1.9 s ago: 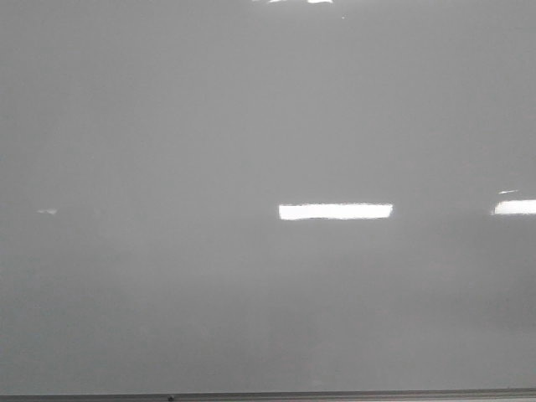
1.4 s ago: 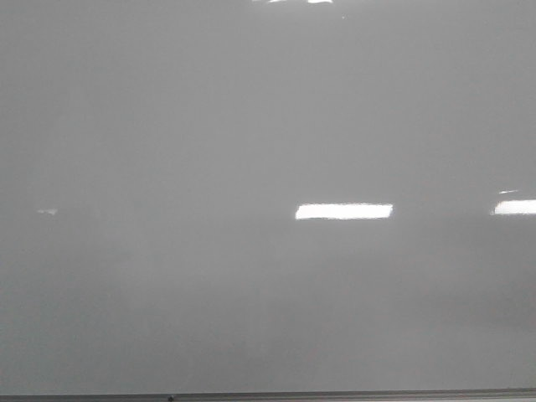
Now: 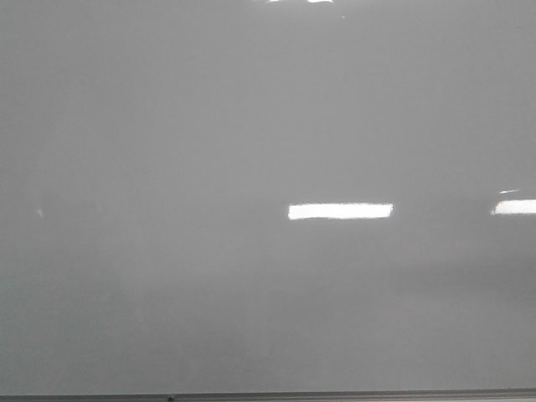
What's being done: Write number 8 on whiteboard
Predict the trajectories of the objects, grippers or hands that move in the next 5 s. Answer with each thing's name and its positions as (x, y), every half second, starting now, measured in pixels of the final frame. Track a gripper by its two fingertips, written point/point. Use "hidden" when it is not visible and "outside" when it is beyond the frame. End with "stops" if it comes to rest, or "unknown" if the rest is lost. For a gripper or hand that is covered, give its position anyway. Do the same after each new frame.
black-capped whiteboard marker with red attachment: hidden hidden hidden hidden hidden hidden hidden (77, 132) (183, 146) (169, 120) (196, 117)
robot's left gripper: outside outside outside outside outside outside outside (68, 163)/(74, 169) (162, 178)/(162, 190) (157, 145)/(158, 157) (170, 139)/(171, 151)
robot's right gripper: outside outside outside outside outside outside outside outside (381, 70)/(401, 71) (181, 52)/(220, 60) (186, 96)/(200, 98)

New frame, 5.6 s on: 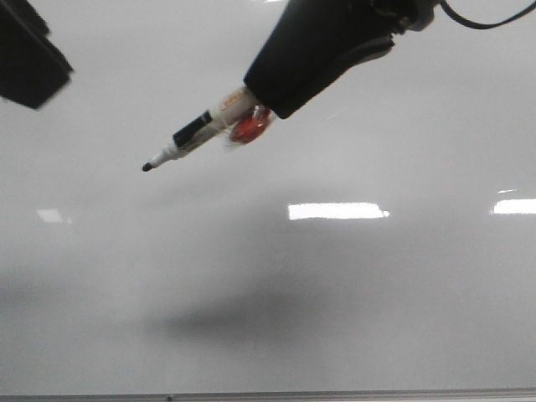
black-capped whiteboard marker with red attachment: (228, 114) (234, 63) (234, 109) (234, 154) (234, 165) (234, 127) (222, 85) (173, 46) (45, 32) (18, 27) (20, 30)
robot's left gripper: (64, 23)/(79, 47) outside outside outside outside outside outside outside outside/(34, 26) (43, 6)/(40, 21) (47, 31)/(46, 40)
robot's right gripper: (248, 89)/(259, 92) (251, 42)/(266, 51) (228, 67)/(244, 72) (216, 132)/(231, 135) (240, 192)/(256, 193) (182, 163)/(199, 165) (243, 68)/(258, 71) (185, 4)/outside outside outside outside

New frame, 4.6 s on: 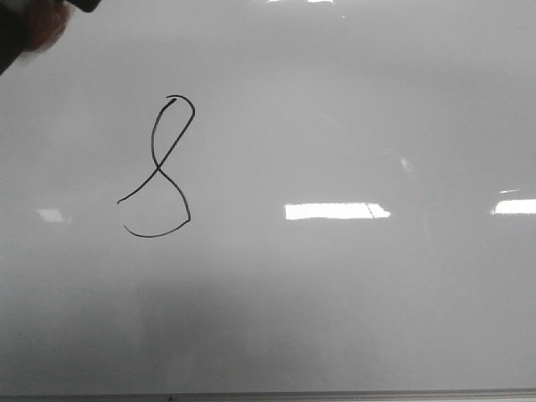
robot's left gripper: (43, 8)/(40, 21) (48, 49)/(48, 58) outside outside outside outside outside outside outside outside outside

